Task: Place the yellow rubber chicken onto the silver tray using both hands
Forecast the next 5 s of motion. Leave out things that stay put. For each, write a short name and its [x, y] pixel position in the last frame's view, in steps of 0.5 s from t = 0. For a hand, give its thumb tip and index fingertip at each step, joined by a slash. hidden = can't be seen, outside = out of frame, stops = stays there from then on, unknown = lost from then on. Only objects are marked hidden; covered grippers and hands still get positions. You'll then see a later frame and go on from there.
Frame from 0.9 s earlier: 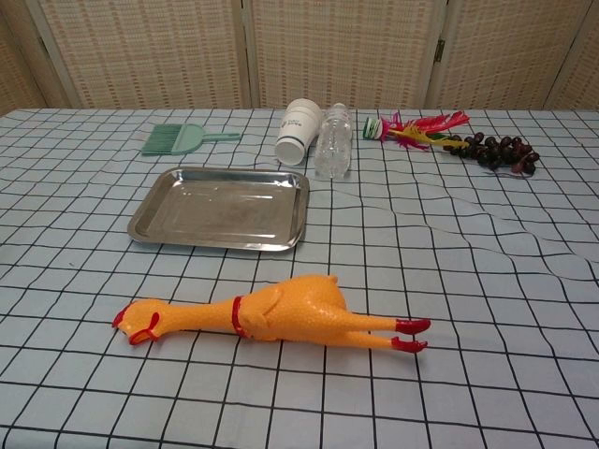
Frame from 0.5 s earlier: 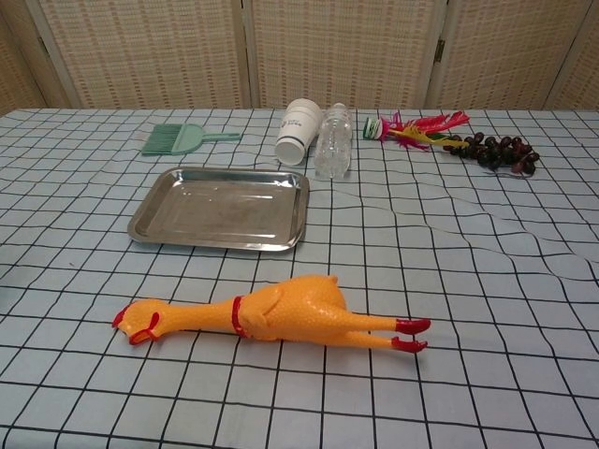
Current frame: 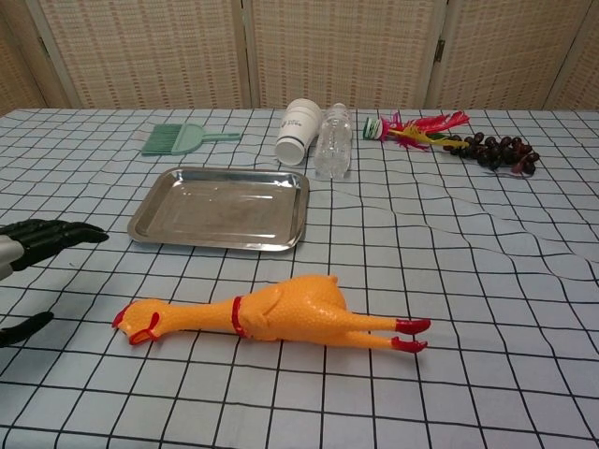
yellow rubber chicken: [276, 315] [276, 315] [275, 316] [279, 315] [278, 302] [272, 262] [262, 217] [264, 203] [255, 195] [243, 194] [243, 196]
left robot hand: [51, 315]/[108, 237] [126, 350]/[185, 275] [175, 344]/[221, 270] [198, 325]/[217, 288] [197, 301]/[205, 278] [192, 256]/[199, 232] [186, 221]/[188, 198] [192, 209]/[193, 185] [185, 205]/[186, 181] [176, 201]/[182, 178] [171, 197]/[177, 175]
right robot hand: outside outside outside outside outside [597, 281]/[543, 178] [431, 275]/[374, 166] [316, 266]/[271, 159] [282, 228]/[268, 160] [269, 227]/[254, 159] [279, 229]/[247, 126]

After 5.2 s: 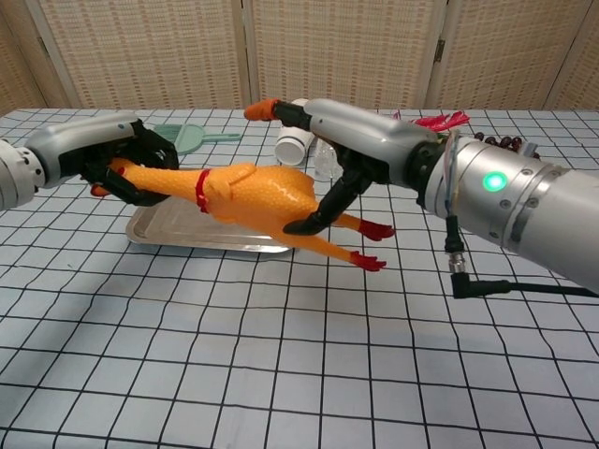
yellow rubber chicken: [242, 196] [242, 189] [237, 184] [232, 183] [213, 172] [207, 183] [220, 185] [231, 181] [235, 191] [233, 202] [231, 206]
left robot hand: [168, 195]/[175, 174] [172, 193]/[176, 171] [169, 189]/[174, 166] [162, 181]/[168, 158] [153, 172]/[153, 150] [153, 183]/[155, 162] [165, 191]/[171, 166] [178, 189]/[187, 155] [181, 199]/[200, 158] [172, 210]/[197, 166] [155, 193]/[185, 145]
right robot hand: [284, 229]/[244, 113] [269, 220]/[238, 135] [256, 207]/[232, 149] [268, 202]/[235, 110] [297, 161]/[263, 22] [336, 138]/[308, 6] [343, 145]/[314, 15] [349, 141]/[320, 9] [355, 131]/[327, 0] [365, 121]/[343, 0] [394, 132]/[367, 13]

